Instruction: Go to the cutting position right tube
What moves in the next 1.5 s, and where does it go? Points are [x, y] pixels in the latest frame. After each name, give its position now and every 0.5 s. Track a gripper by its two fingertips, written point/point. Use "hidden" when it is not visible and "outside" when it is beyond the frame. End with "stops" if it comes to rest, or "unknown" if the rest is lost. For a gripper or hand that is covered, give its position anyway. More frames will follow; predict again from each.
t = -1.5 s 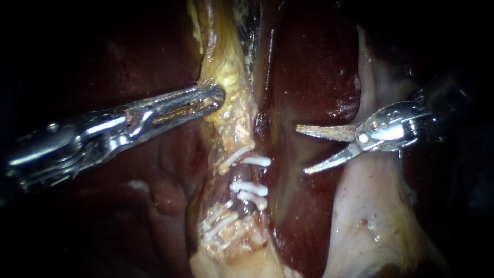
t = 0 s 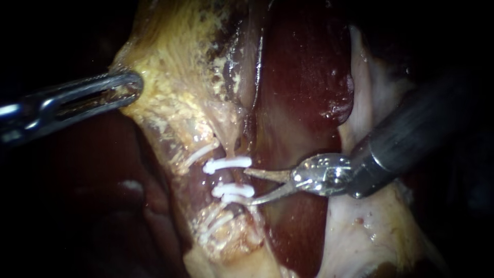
right gripper: [245, 171]/[248, 205] [232, 170]/[234, 198] [219, 175]/[222, 206] [207, 175]/[205, 205]

